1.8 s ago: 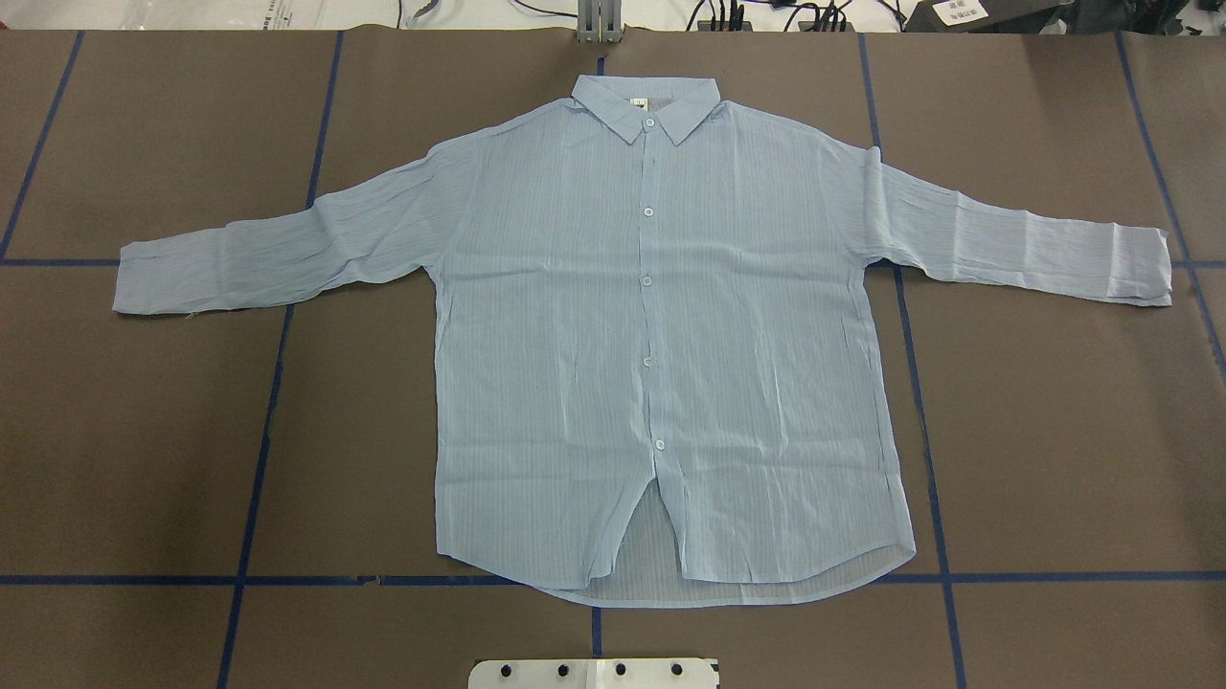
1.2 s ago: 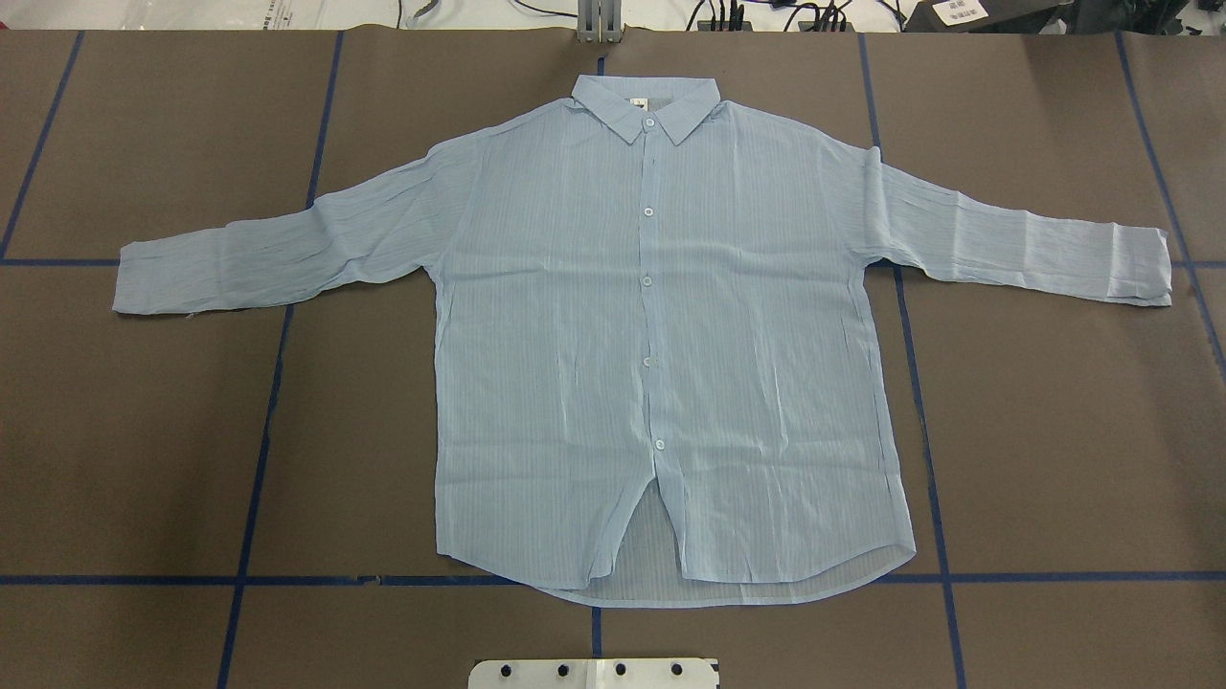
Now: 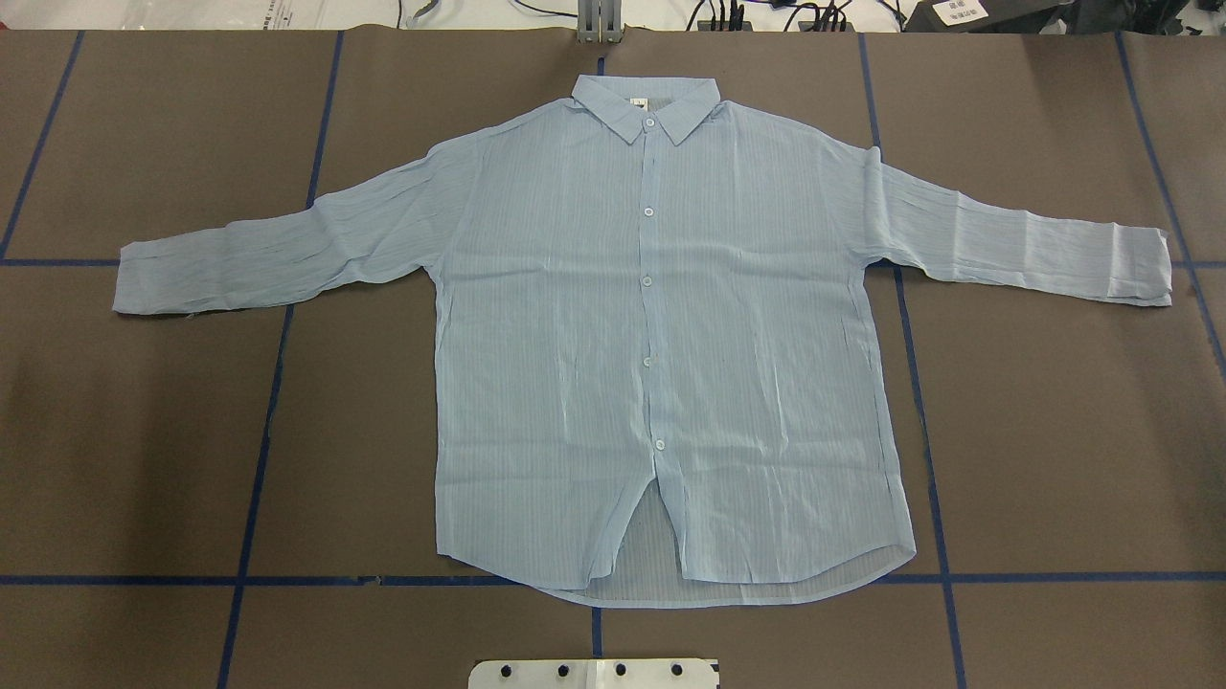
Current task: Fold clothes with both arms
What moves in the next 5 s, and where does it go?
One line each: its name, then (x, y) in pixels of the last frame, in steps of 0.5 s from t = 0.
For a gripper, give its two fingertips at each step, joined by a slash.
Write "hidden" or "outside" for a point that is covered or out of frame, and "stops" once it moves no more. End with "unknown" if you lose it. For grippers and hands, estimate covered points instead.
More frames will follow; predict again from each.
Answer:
robot's right gripper: outside (1207, 270)/outside (1157, 261)/(1216, 258) (1146, 285)/(1200, 284) (1138, 296)/(1190, 294) (1143, 298)/(1177, 297) (1153, 294)/(1165, 294) (1154, 259)/(1155, 259) (1050, 178)/(1051, 178) (823, 124)/(824, 124) (638, 100)/(639, 100)

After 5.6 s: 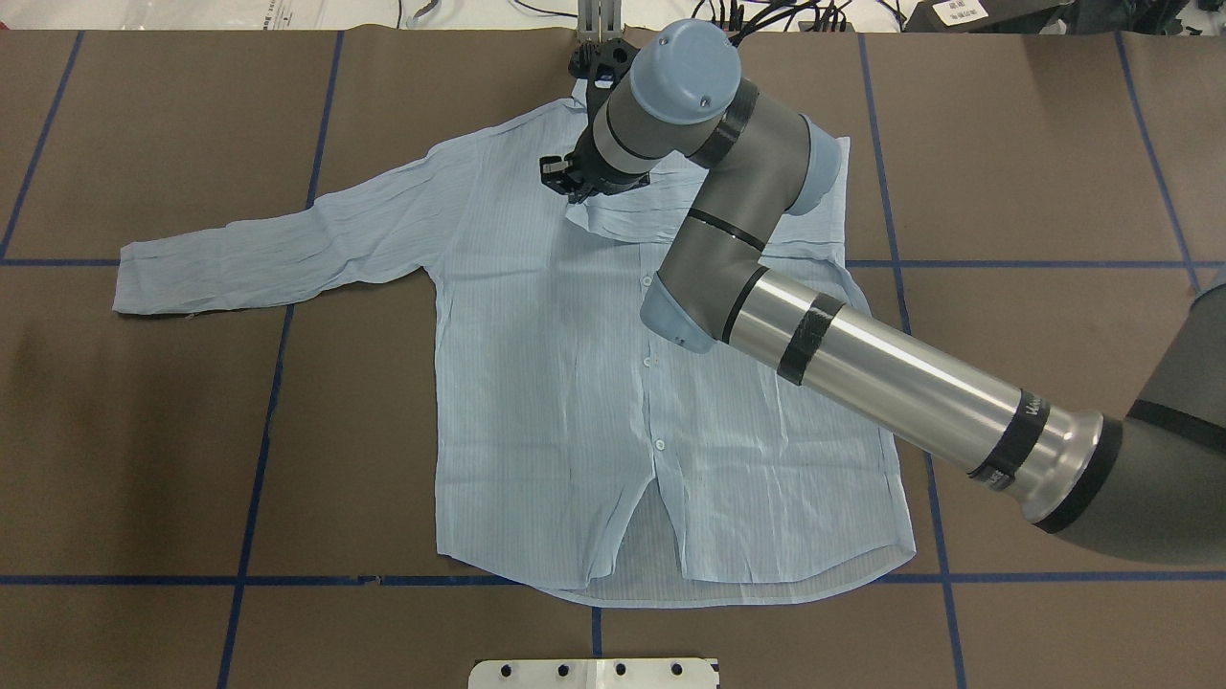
robot's left gripper: outside outside outside outside/(7, 220) (32, 254)/(94, 246) (91, 303)/(152, 291) (93, 306)/(146, 296) (101, 307)/(147, 299) (108, 308)/(146, 301) (123, 305)/(136, 303) (146, 289)/(147, 289)
robot's right gripper: (572, 196)/(573, 196) (515, 216)/(544, 215) (476, 217)/(543, 214) (531, 205)/(602, 202) (630, 192)/(702, 184) (729, 179)/(801, 163) (776, 187)/(848, 172) (784, 188)/(856, 174) (785, 188)/(857, 174) (787, 189)/(859, 174) (807, 192)/(880, 178)

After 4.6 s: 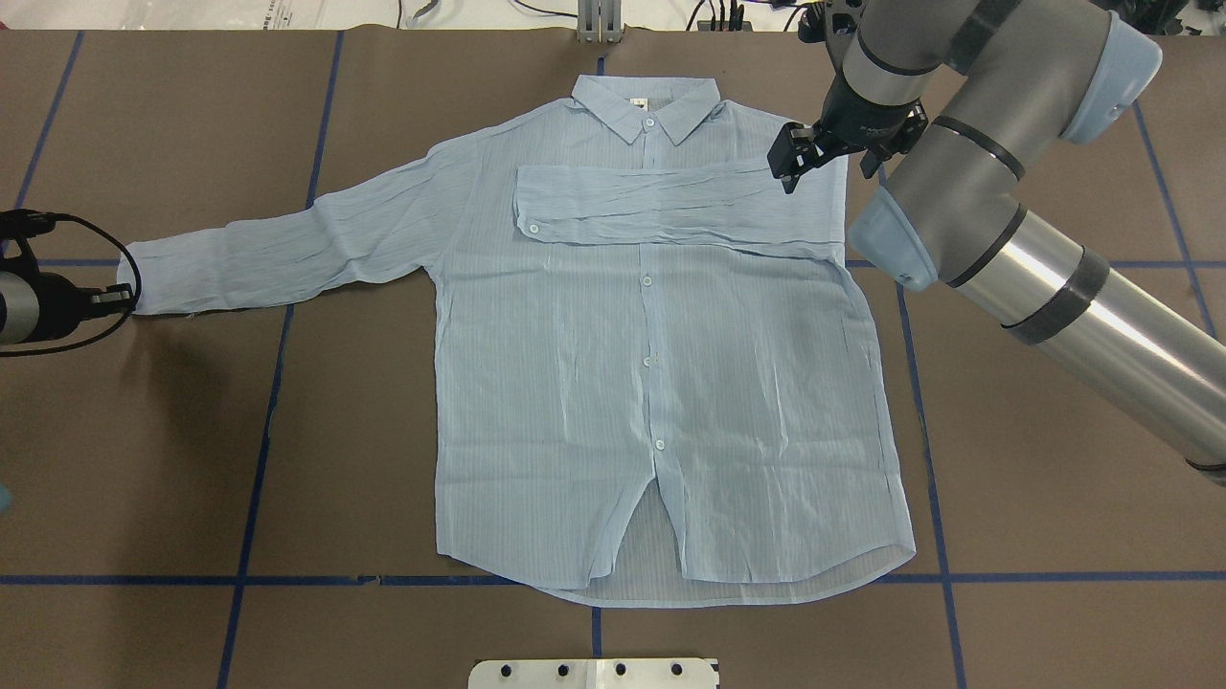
light blue button-up shirt: (619, 335) (629, 336) (639, 337) (646, 338) (652, 340) (657, 343) stops
robot's left gripper: (129, 303)/(133, 303) (167, 274)/(167, 273) (297, 209)/(298, 209) (420, 169)/(420, 169) (525, 101)/(526, 100) (573, 62)/(573, 61) (602, 110)/(602, 109) (654, 180)/(654, 179) (707, 228)/(708, 226) (737, 256)/(777, 226) (693, 276)/(755, 239)
robot's right gripper: (788, 188)/(860, 174) (828, 198)/(901, 184) (931, 235)/(1002, 215) (1021, 268)/(1090, 242) (1048, 282)/(1116, 253) (1052, 285)/(1120, 256) (1056, 289)/(1124, 261) (1061, 295)/(1128, 267) (1060, 295)/(1127, 267) (1054, 291)/(1121, 263) (1036, 281)/(1103, 257)

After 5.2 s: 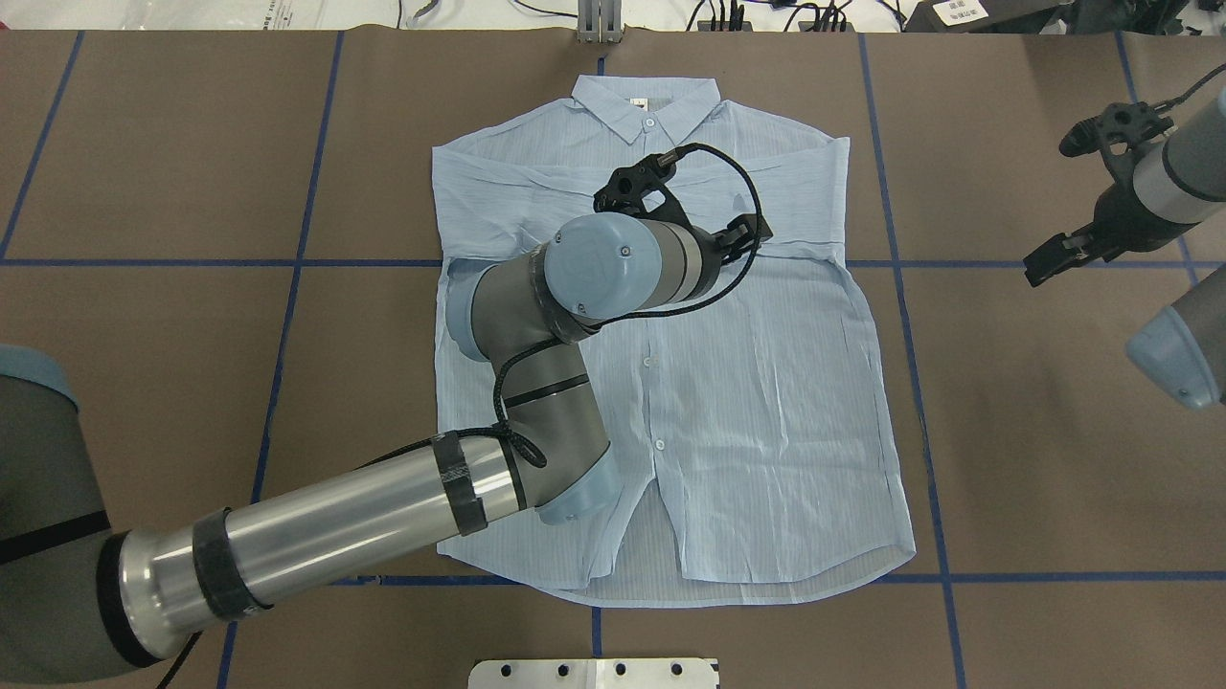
robot's left gripper: (655, 290)/(719, 259) (506, 339)/(576, 324) (444, 371)/(515, 365) (433, 379)/(504, 375) (434, 379)/(505, 374) (434, 377)/(505, 373) (432, 377)/(503, 373) (432, 376)/(502, 372) (431, 377)/(501, 372) (421, 381)/(490, 377) (403, 421)/(473, 417)
robot's right gripper: (1010, 289)/(1077, 270) (970, 352)/(1038, 344) (881, 450)/(953, 447) (859, 523)/(932, 518) (867, 538)/(935, 532) (875, 540)/(929, 536) (881, 542)/(922, 539) (884, 544)/(925, 541) (897, 546)/(914, 544) (899, 541)/(900, 541) (895, 533)/(896, 533)

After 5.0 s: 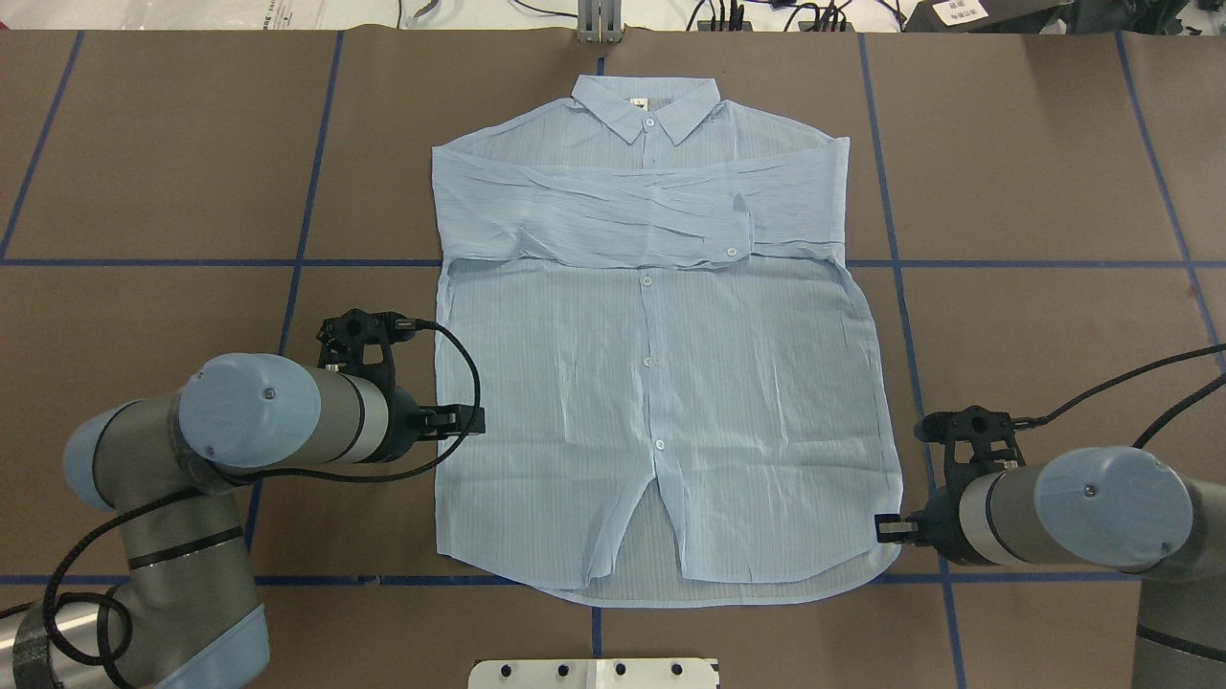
robot's left gripper: (404, 429)/(474, 424) (411, 481)/(477, 474) (413, 507)/(470, 500) (415, 531)/(472, 525) (418, 534)/(470, 529) (427, 534)/(462, 531) (431, 534)/(460, 531) (434, 539)/(464, 536) (436, 543)/(465, 540) (450, 544)/(454, 544) (455, 541)/(455, 541)

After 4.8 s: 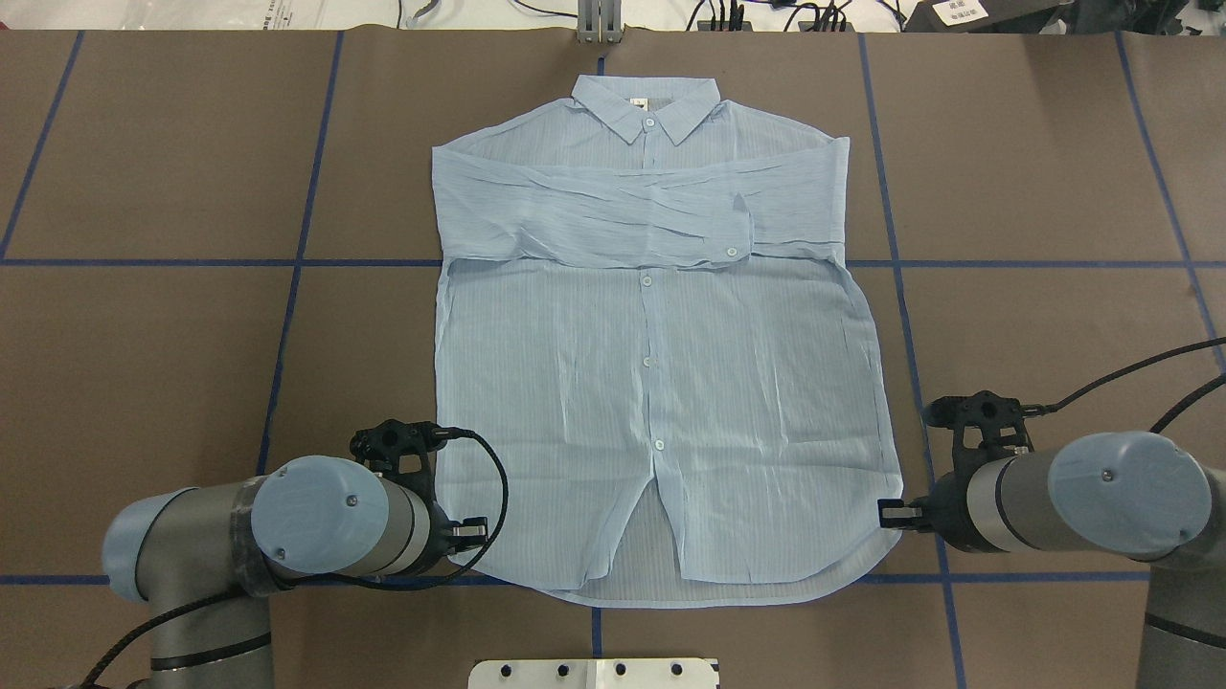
light blue button-up shirt: (659, 346) (659, 345) (659, 343) (658, 340) (657, 335) (657, 330) (655, 316) (657, 300) (658, 285) (657, 270) (655, 249)
robot's left gripper: (452, 543)/(453, 543) (456, 542)/(456, 542) (455, 543)/(455, 543) (454, 533)/(455, 533) (448, 526)/(449, 526) (446, 530)/(446, 530) (445, 524)/(445, 524) (434, 473)/(434, 472) (434, 423)/(435, 423) (439, 361)/(440, 361) (452, 285)/(452, 285)
robot's right gripper: (896, 519)/(896, 519) (899, 503)/(899, 503) (911, 484)/(911, 485) (917, 470)/(917, 470) (924, 459)/(924, 459) (932, 450)/(932, 450) (945, 435)/(946, 435) (940, 423)/(940, 423) (932, 400)/(932, 400) (905, 314)/(906, 314) (889, 208)/(890, 208)

